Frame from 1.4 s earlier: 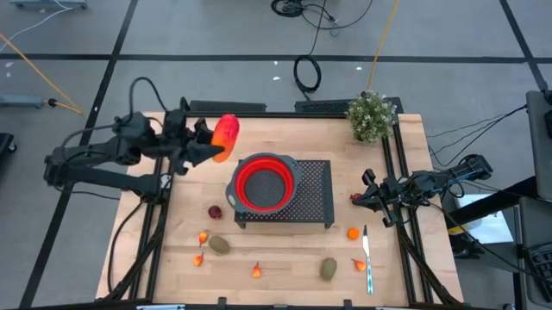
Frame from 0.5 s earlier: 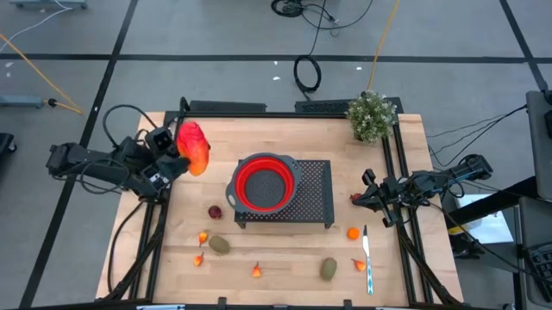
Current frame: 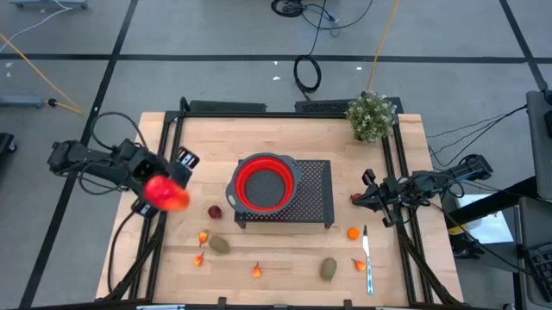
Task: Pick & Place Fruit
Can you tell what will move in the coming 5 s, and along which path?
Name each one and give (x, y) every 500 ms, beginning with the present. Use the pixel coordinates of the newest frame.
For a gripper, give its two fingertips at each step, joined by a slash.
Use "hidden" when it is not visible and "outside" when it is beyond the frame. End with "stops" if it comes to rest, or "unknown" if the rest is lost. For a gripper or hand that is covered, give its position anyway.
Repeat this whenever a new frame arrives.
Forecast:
red-orange mango: (166, 193) (186, 176) (205, 159) (224, 142) (231, 138) (237, 132) (238, 131) (237, 126) (251, 137) (263, 158) (264, 170)
robot's left gripper: (179, 191)/(166, 208) (162, 212)/(152, 227) (218, 169)/(208, 183) (228, 141)/(230, 151) (231, 136)/(239, 149) (232, 126)/(243, 137) (232, 125)/(241, 134) (227, 122)/(241, 131) (248, 130)/(258, 144) (269, 160)/(272, 172) (262, 167)/(267, 179)

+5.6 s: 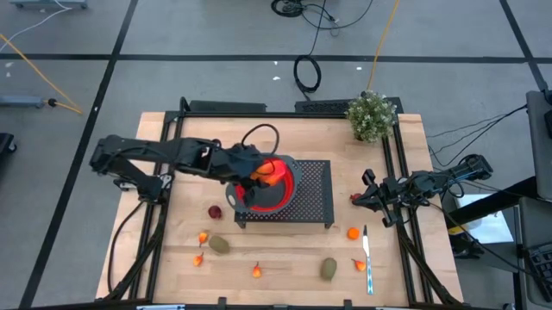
red-orange mango: (267, 173) (267, 177) (266, 180) (265, 183) (264, 186) stops
robot's left gripper: (264, 171)/(269, 183) (262, 178)/(266, 190) (259, 182)/(263, 194) (257, 182)/(262, 194) (260, 181)/(264, 195) (260, 178)/(264, 195) (258, 170)/(264, 186) (241, 187)/(249, 202) (225, 207)/(237, 218) (215, 223)/(229, 231) (203, 237)/(220, 240)

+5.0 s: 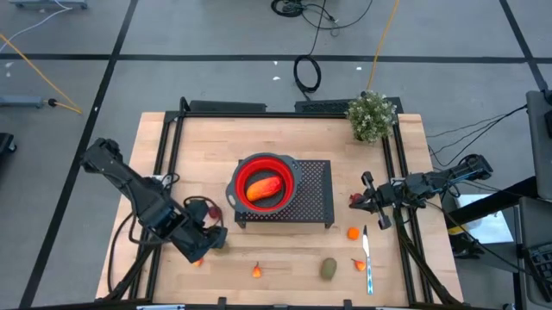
brown kiwi: (219, 245) hidden hidden hidden hidden hidden hidden hidden hidden (242, 255) (255, 257)
robot's left gripper: (203, 237)/(220, 240) (203, 248)/(221, 247) (203, 247)/(220, 245) (212, 232)/(218, 249) (218, 229)/(216, 248) (219, 234)/(217, 252) (221, 239)/(218, 257) (218, 244)/(214, 259) (220, 249)/(219, 262) (246, 250)/(246, 265) (259, 251)/(257, 268)

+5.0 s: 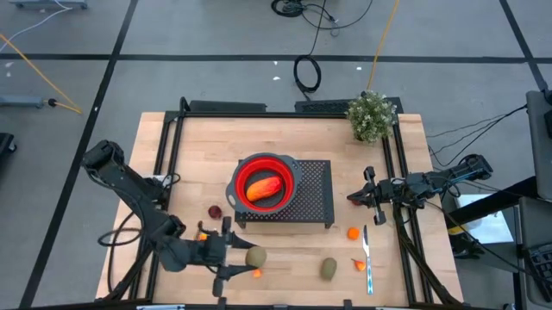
brown kiwi: (255, 257) (249, 257) (242, 257) (238, 247) (247, 205) (253, 196) (267, 216) (267, 222) (268, 213) (267, 203) (266, 192)
robot's left gripper: (259, 251)/(257, 268) (254, 249)/(251, 269) (236, 256)/(229, 279) (241, 233)/(233, 254) (252, 193)/(245, 199) (255, 187)/(247, 189) (268, 210)/(270, 223) (268, 214)/(271, 231) (270, 208)/(271, 222) (270, 197)/(272, 210) (264, 185)/(269, 198)

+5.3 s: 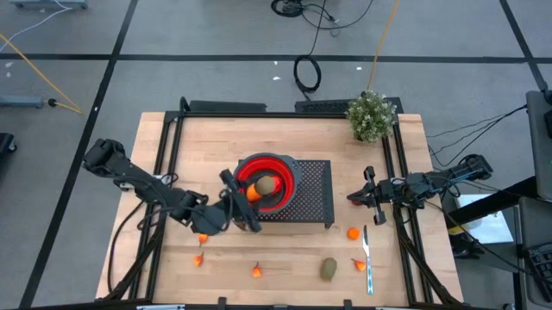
brown kiwi: (265, 185) (262, 180) (259, 174) (257, 170) hidden hidden hidden hidden hidden (267, 177) (267, 177)
robot's left gripper: (264, 178)/(271, 191) (266, 175)/(272, 186) (262, 177)/(268, 185) (258, 163)/(265, 174) (264, 164)/(269, 176) (267, 163)/(269, 177) (269, 165)/(270, 179) (269, 164)/(272, 180) (266, 156)/(272, 177) (242, 182)/(249, 194) (214, 216)/(219, 223)

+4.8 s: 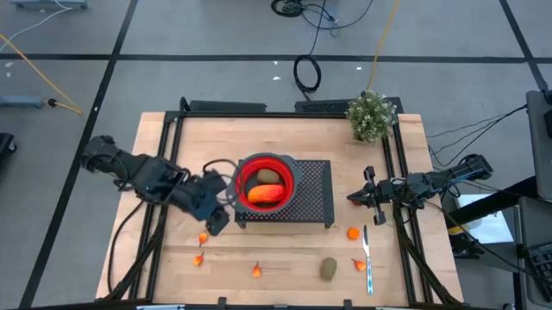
robot's left gripper: (223, 207)/(229, 215) (198, 217)/(202, 222) (185, 221)/(186, 223) (184, 229)/(184, 230) (183, 225)/(183, 227) (200, 216)/(200, 217) (206, 213)/(205, 214) (210, 209)/(210, 210) (212, 207)/(212, 208) (213, 210)/(213, 212) (212, 211)/(212, 213)

